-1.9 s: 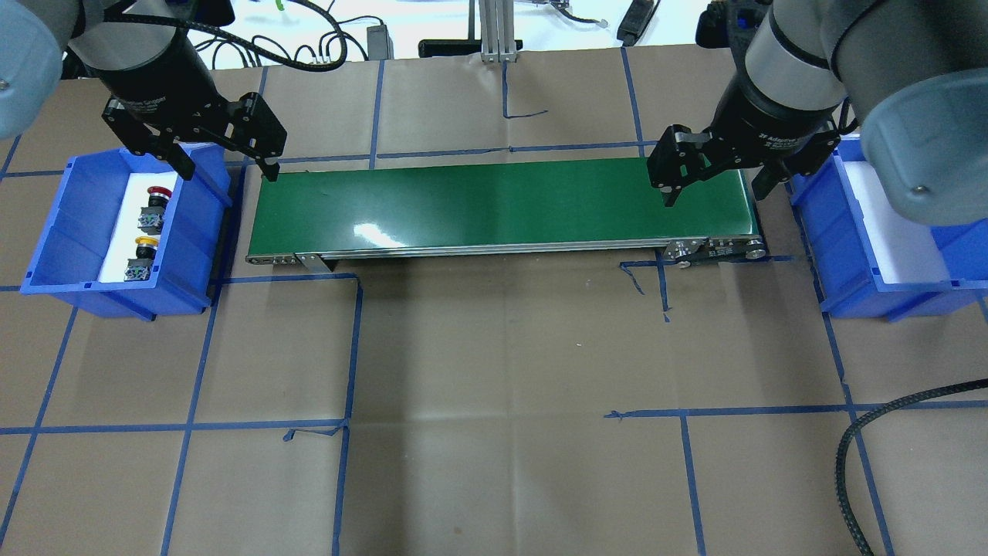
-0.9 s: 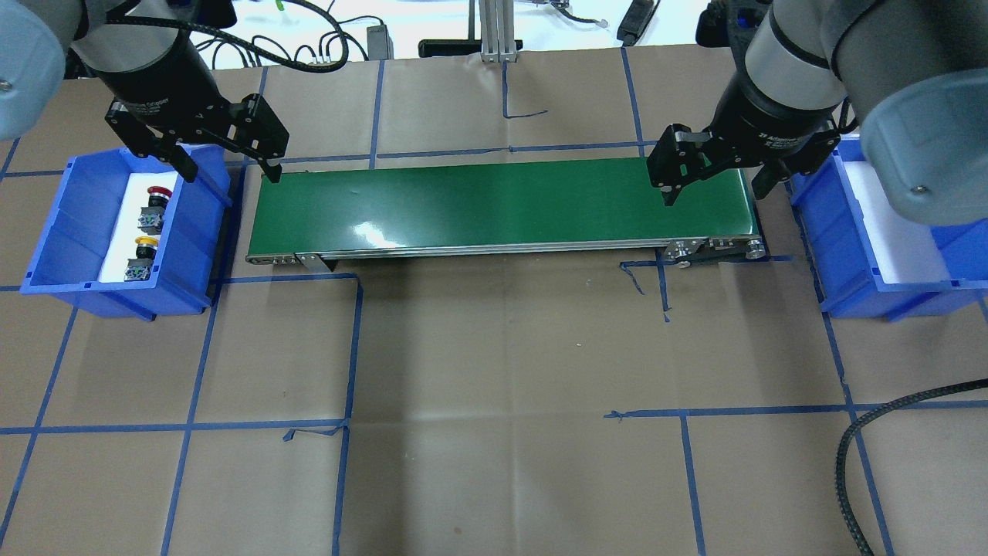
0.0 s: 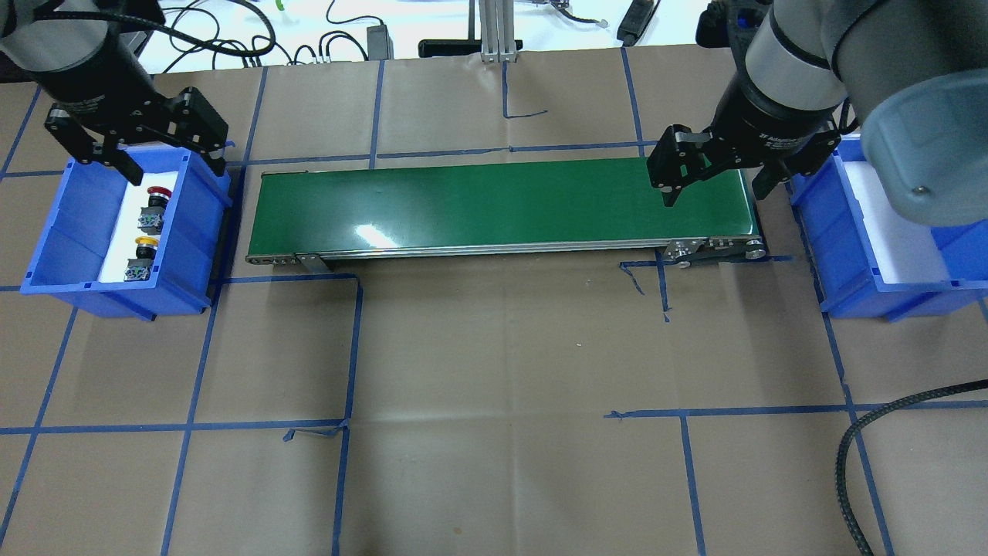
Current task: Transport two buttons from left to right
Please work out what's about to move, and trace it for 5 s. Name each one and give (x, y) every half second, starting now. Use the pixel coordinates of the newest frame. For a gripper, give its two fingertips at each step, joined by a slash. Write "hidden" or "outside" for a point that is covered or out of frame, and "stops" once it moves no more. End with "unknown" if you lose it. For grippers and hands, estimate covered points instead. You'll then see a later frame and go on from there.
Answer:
yellow-capped push button: (142, 258) (142, 258) (142, 258) (142, 258) (142, 258) (142, 258) (142, 258) (140, 258) (139, 258) (131, 236) (119, 205)
robot's left gripper: (147, 179)/(223, 171) (61, 193)/(131, 184) (11, 213)/(75, 204) (14, 223)/(74, 216) (52, 221)/(109, 216) (91, 227)/(144, 226) (113, 254)/(163, 253) (113, 270)/(163, 268) (124, 266)/(159, 264) (122, 239)/(145, 237) (75, 203)/(100, 201)

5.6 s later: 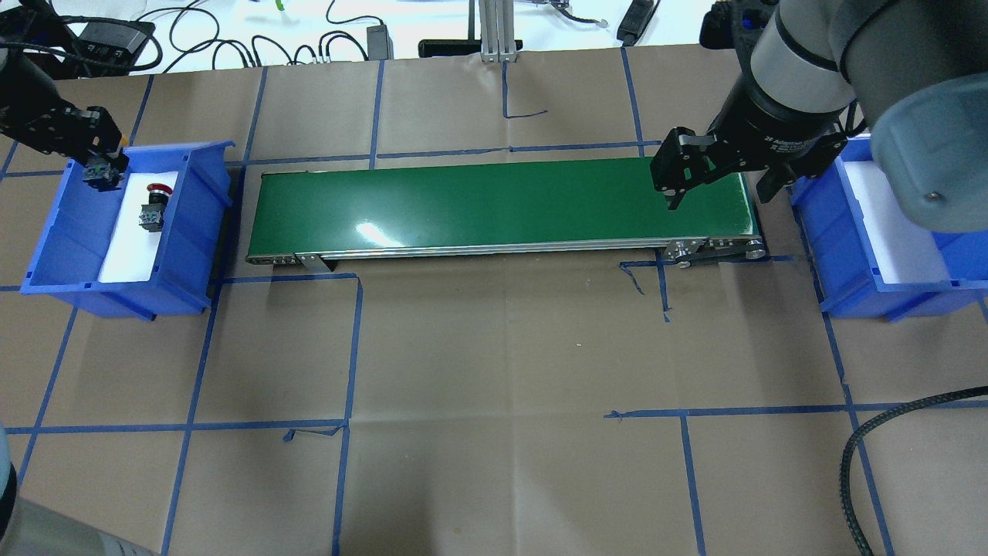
yellow-capped push button: (105, 167) (209, 172) (288, 180) (300, 193) (313, 206) (329, 210) (343, 209) (357, 207) (371, 207) (385, 207) (398, 206)
robot's left gripper: (96, 167)/(122, 166) (209, 151)/(236, 151) (287, 183)/(313, 182) (295, 209)/(320, 209) (283, 201)/(329, 200) (276, 177)/(331, 175) (240, 134)/(300, 130) (146, 132)/(205, 128) (81, 161)/(137, 158) (98, 181)/(149, 179) (118, 195)/(167, 193)

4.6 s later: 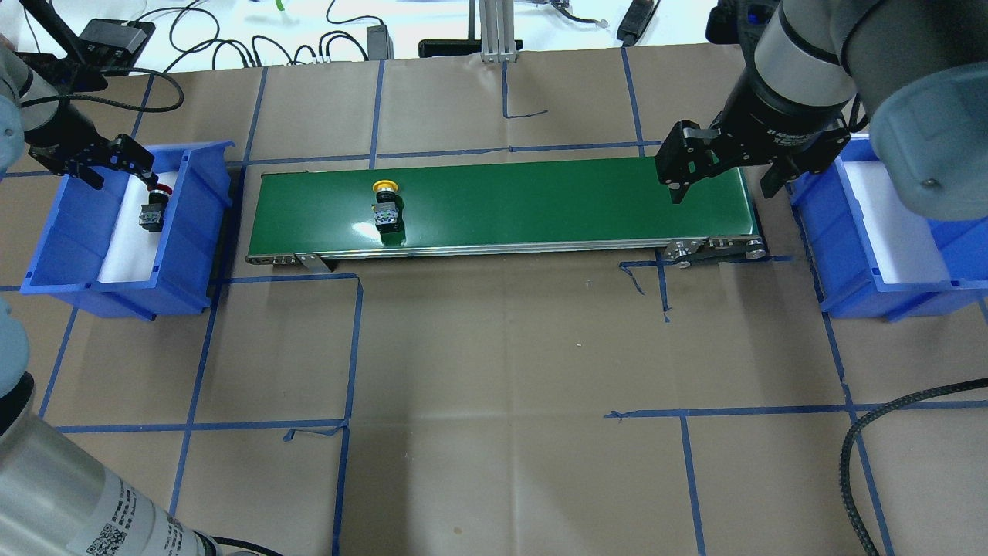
yellow-capped push button: (387, 207) (401, 206) (414, 205) (428, 205) (441, 204) (454, 203) (467, 203) (480, 202) (493, 202) (506, 201) (519, 200)
red-capped push button: (154, 208) (154, 208) (153, 207) (147, 202) (141, 196) (158, 184) (177, 172) (197, 162) (237, 179) (277, 195) (292, 203)
robot's left gripper: (102, 184)/(153, 182) (122, 198)/(170, 196) (133, 206)/(178, 205) (148, 207)/(169, 205) (134, 194)/(155, 193) (95, 181)/(119, 180) (112, 167)/(137, 166) (194, 154)/(220, 154) (246, 167)/(272, 166) (271, 191)/(295, 189) (282, 203)/(305, 201)

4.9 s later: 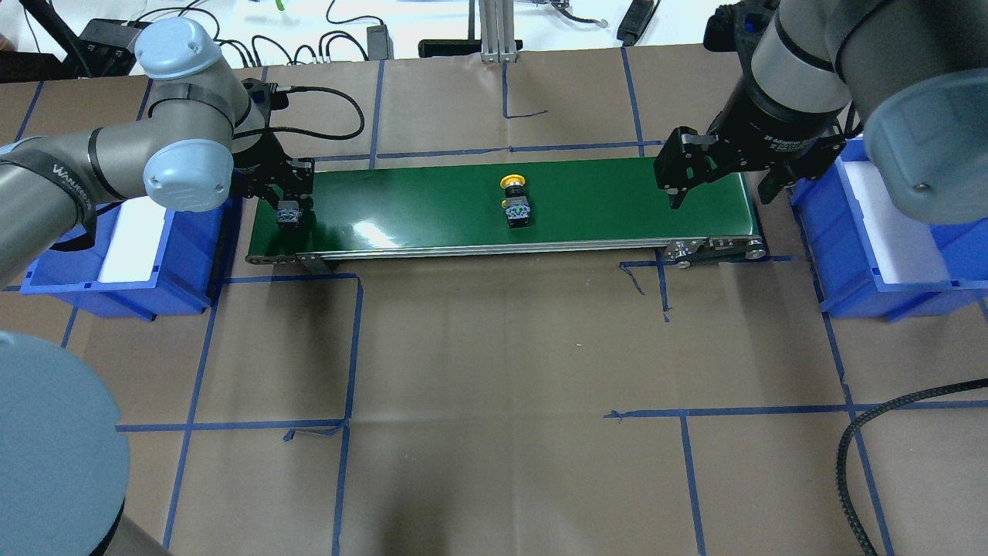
yellow-capped push button: (516, 201) (529, 199) (542, 199) (556, 199) (571, 198) (587, 198) (602, 197) (617, 196) (632, 196) (649, 195) (665, 186)
red-capped push button: (289, 202) (301, 204) (315, 204) (329, 204) (343, 203) (358, 202) (372, 202) (387, 202) (402, 201) (415, 201) (429, 199)
robot's left gripper: (281, 203)/(304, 201) (269, 196)/(314, 193) (255, 181)/(309, 176) (240, 174)/(301, 170) (223, 182)/(293, 177) (223, 182)/(294, 178) (228, 181)/(299, 178) (228, 179)/(299, 176) (228, 177)/(299, 174) stops
robot's right gripper: (676, 200)/(758, 196) (677, 198)/(760, 194) (677, 196)/(760, 192) (676, 196)/(758, 192) (674, 195)/(755, 191) (659, 176)/(734, 173) (637, 157)/(704, 154) (617, 160)/(678, 159) (612, 186)/(668, 185) (619, 201)/(671, 198) (649, 195)/(673, 193)

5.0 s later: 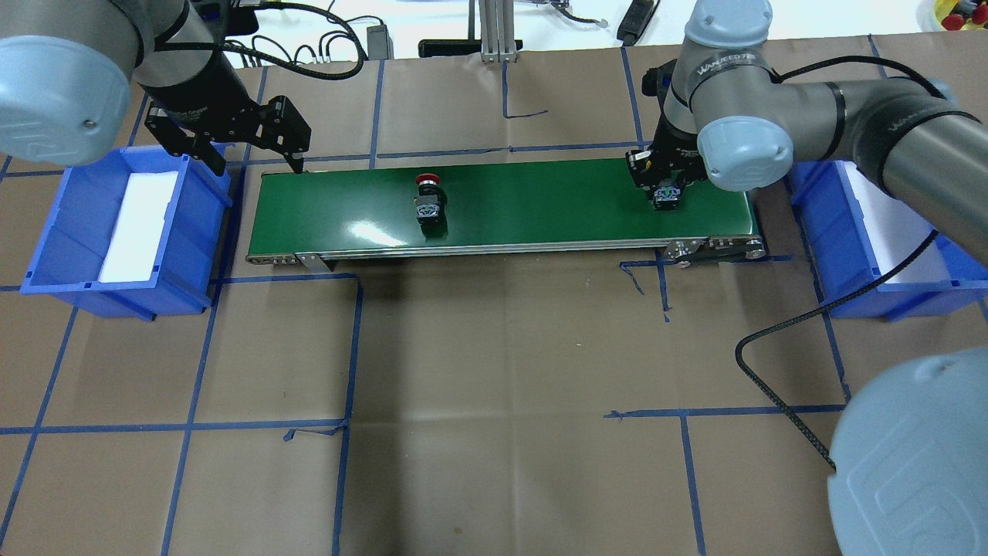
yellow-capped push button: (665, 185) (766, 149) (825, 175) (885, 202) (921, 226) (899, 245) (892, 252) stops
red-capped push button: (429, 199) (444, 199) (459, 198) (474, 197) (489, 196) (503, 196) (518, 195) (534, 194) (549, 194) (565, 193) (580, 192)
robot's right gripper: (652, 193)/(676, 191) (762, 146)/(790, 142) (906, 154)/(935, 147) (935, 209)/(962, 204) (906, 237)/(931, 233) (888, 253)/(912, 250) (874, 257)/(918, 251) (883, 232)/(940, 223) (892, 164)/(962, 157) (795, 128)/(869, 122) (652, 141)/(723, 139)

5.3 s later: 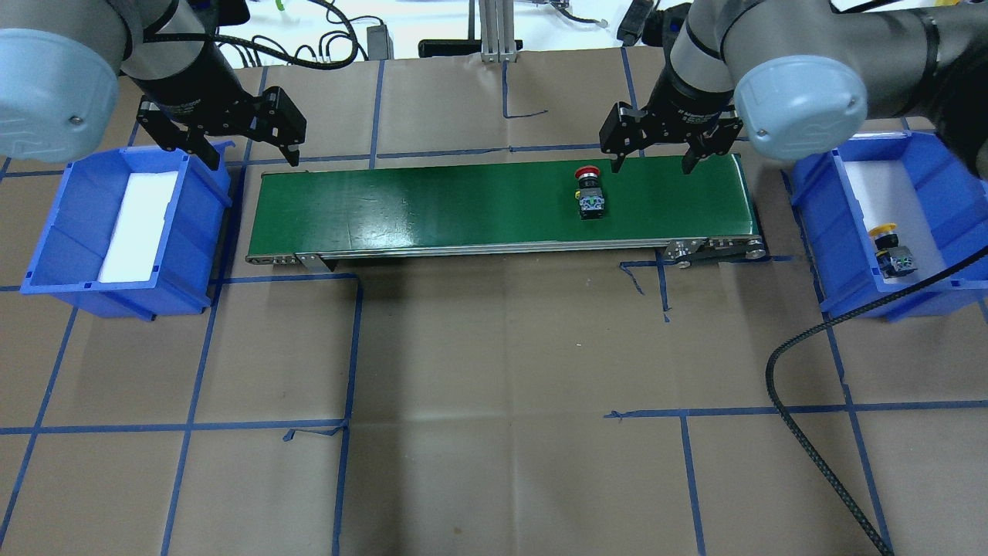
red-capped push button: (590, 191) (605, 191) (619, 191) (634, 190) (650, 191) (753, 167) (858, 142) (909, 137) (880, 164) (869, 187) (871, 193)
robot's right gripper: (618, 166)/(683, 168) (608, 195)/(667, 197) (602, 190)/(658, 192) (603, 197)/(654, 198) (639, 205)/(663, 204) (722, 164)/(751, 163) (867, 121)/(899, 120) (903, 145)/(931, 144) (868, 175)/(891, 173) (860, 201)/(883, 199) (864, 198)/(902, 194)

